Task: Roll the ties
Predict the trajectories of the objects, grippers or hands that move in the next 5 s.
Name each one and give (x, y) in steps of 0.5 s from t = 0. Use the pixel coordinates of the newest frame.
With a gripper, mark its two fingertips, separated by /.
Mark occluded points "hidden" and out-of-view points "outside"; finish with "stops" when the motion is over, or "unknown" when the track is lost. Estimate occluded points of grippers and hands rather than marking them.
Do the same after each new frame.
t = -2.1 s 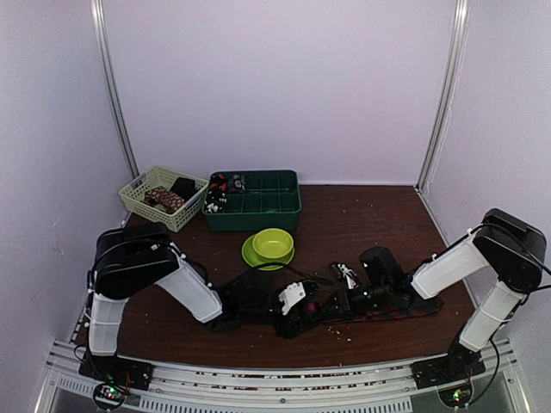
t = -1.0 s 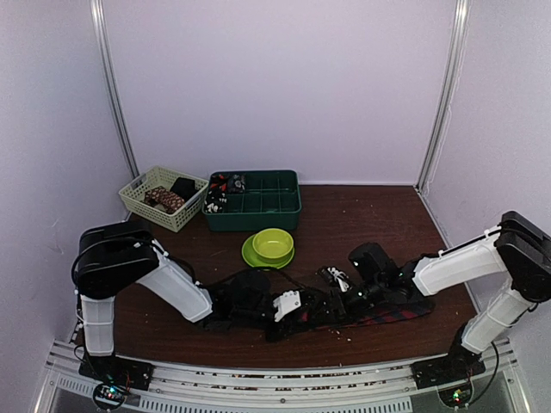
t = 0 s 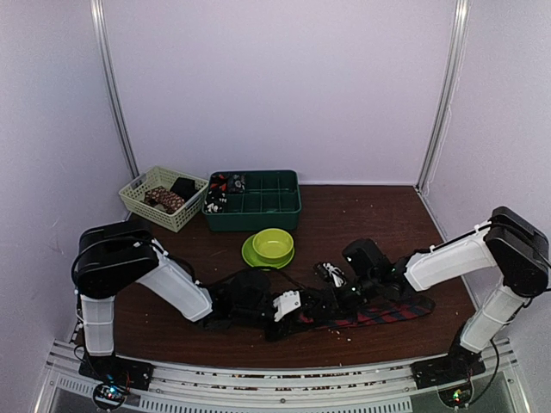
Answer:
red and navy striped tie: (371, 314) (371, 314) (371, 314) (368, 314) (353, 313) (344, 311) stops
robot's left gripper: (305, 318)/(306, 329) (302, 312)/(306, 332) (291, 306)/(301, 332) (307, 308)/(317, 328) (298, 314)/(303, 330) (289, 309)/(297, 329) (300, 311)/(305, 321) (297, 313)/(301, 322) stops
robot's right gripper: (306, 315)/(311, 316) (313, 316)/(313, 316) (318, 318)/(318, 318) (316, 317)/(316, 317) (311, 320)/(311, 320) (303, 320)/(303, 320) (299, 318)/(299, 318) (308, 304)/(311, 305) (307, 310)/(314, 311) (292, 311)/(302, 314) (287, 310)/(294, 314)

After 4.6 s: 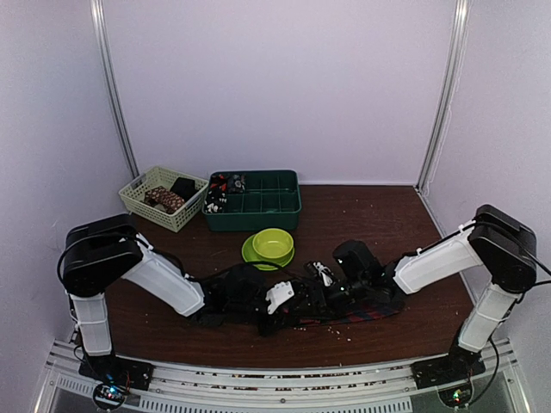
robot's left gripper: (294, 312)/(298, 322) (294, 312)/(297, 322) (294, 312)/(297, 322) (288, 306)/(295, 327) (289, 303)/(297, 325) (297, 305)/(305, 326) (306, 309)/(310, 320) (309, 313)/(312, 324) (309, 313)/(312, 324) (308, 314)/(311, 324) (304, 312)/(309, 332)
robot's right gripper: (290, 312)/(299, 316) (285, 308)/(292, 313) (287, 310)/(288, 311) (293, 314)/(293, 314) (302, 315)/(302, 315) (308, 316)/(308, 316) (309, 315)/(313, 315) (311, 311)/(320, 314) (304, 309)/(313, 312) (302, 307)/(310, 311) (306, 310)/(306, 310)

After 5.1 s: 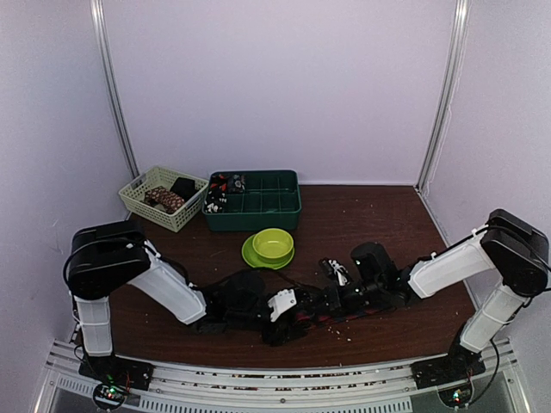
red and navy striped tie: (350, 311) (347, 310) (345, 314) (344, 320) (345, 320) (343, 319) (340, 319) (337, 319) (335, 320) (330, 320) (320, 317)
robot's left gripper: (300, 311)/(306, 334) (301, 305)/(311, 329) (315, 309)/(320, 319) (309, 314)/(311, 322) (307, 315)/(309, 324) (300, 302)/(307, 330) (306, 305)/(313, 334) (322, 309)/(326, 326) (318, 313)/(322, 329) (318, 318)/(319, 326) (307, 309)/(309, 316)
robot's right gripper: (308, 310)/(309, 310) (321, 311)/(321, 311) (322, 310)/(322, 310) (315, 306)/(324, 308) (309, 312)/(309, 312) (321, 317)/(321, 318) (328, 321)/(328, 321) (326, 321)/(326, 321) (327, 321)/(327, 321) (336, 318)/(340, 320) (323, 317)/(325, 317)

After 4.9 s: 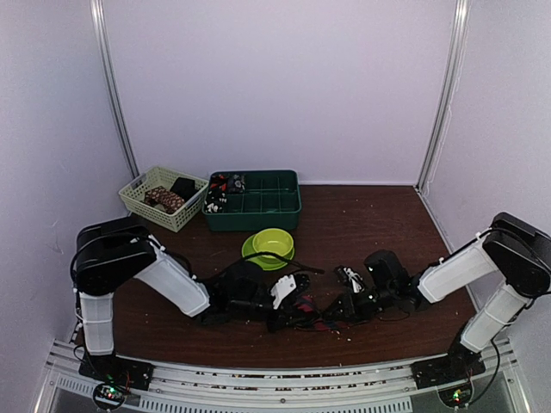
robot's left gripper: (308, 310)/(310, 317) (299, 320)/(300, 328) (303, 319)/(303, 326) (303, 318)/(304, 326) (302, 318)/(303, 326) (299, 314)/(302, 330) (293, 307)/(302, 332) (307, 307)/(317, 327) (304, 317)/(307, 326) (304, 318)/(307, 327) (301, 313)/(307, 332)
robot's right gripper: (324, 317)/(326, 318) (319, 316)/(321, 317) (319, 311)/(329, 314) (309, 317)/(320, 321) (300, 309)/(306, 312) (303, 311)/(303, 312) (318, 314)/(318, 314) (320, 314)/(320, 314) (319, 315)/(328, 316) (310, 317)/(321, 320) (315, 320)/(316, 320)

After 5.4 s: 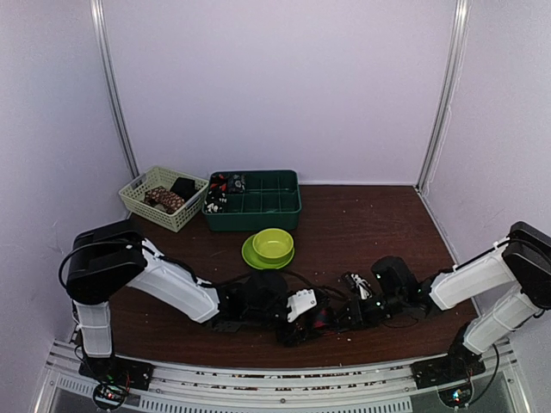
robot's left gripper: (313, 311)/(319, 335) (323, 317)/(327, 329) (322, 319)/(325, 331) (321, 318)/(325, 332) (331, 313)/(336, 330) (328, 317)/(332, 328) stops
robot's right gripper: (332, 323)/(332, 323) (332, 322)/(337, 323) (326, 313)/(336, 316) (326, 315)/(326, 315) (335, 315)/(335, 315) (336, 315)/(336, 315) (353, 307)/(367, 312) (336, 307)/(345, 315) (340, 311)/(351, 322) (333, 308)/(342, 319) (333, 314)/(334, 315)

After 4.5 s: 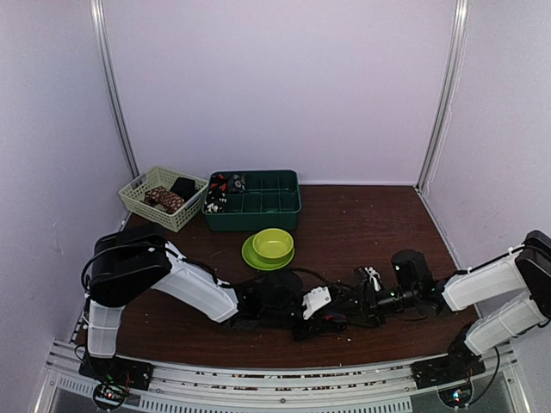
red and navy striped tie: (331, 319) (329, 320) (328, 316) (325, 304) (320, 296) (317, 279) (319, 259) (314, 237) (304, 232) (299, 230) (297, 228)
robot's left gripper: (330, 319)/(333, 328) (329, 319)/(331, 328) (305, 301)/(317, 334) (295, 283)/(310, 318) (313, 285)/(321, 309) (292, 272)/(309, 309) (259, 246)/(287, 266) (275, 235)/(291, 241) (287, 233)/(302, 232) (296, 230)/(305, 227) (298, 227)/(301, 226)
robot's right gripper: (333, 308)/(342, 319) (333, 314)/(334, 315) (338, 313)/(339, 314) (334, 294)/(335, 295) (324, 291)/(325, 292) (324, 279)/(325, 280) (329, 257)/(330, 258) (324, 235)/(324, 236) (313, 230)/(313, 231) (305, 230)/(305, 231) (305, 226)/(305, 227)

